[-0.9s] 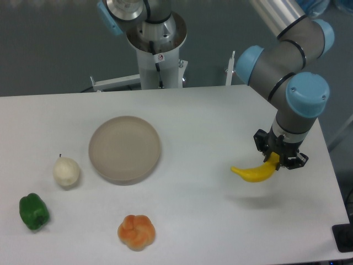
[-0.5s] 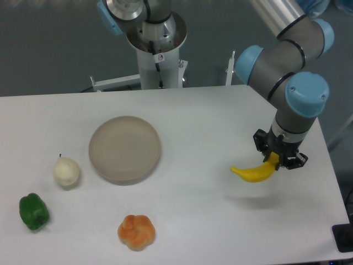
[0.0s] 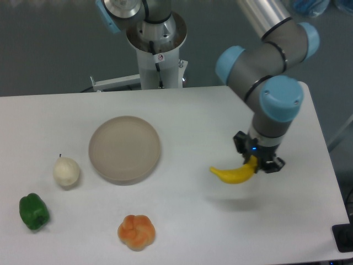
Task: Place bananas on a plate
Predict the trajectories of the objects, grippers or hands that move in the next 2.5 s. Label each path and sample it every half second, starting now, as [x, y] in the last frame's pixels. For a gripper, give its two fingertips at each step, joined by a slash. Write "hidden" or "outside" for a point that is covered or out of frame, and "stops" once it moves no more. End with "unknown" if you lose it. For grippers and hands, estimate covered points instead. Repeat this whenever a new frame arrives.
yellow banana: [248, 167] [196, 159] [155, 154] [130, 154] [129, 157] [129, 157]
gripper: [252, 167]/[251, 166] [192, 158]/[191, 157] [143, 149]/[142, 148] [135, 155]/[131, 149] [140, 164]/[124, 141] [213, 177]/[188, 159]

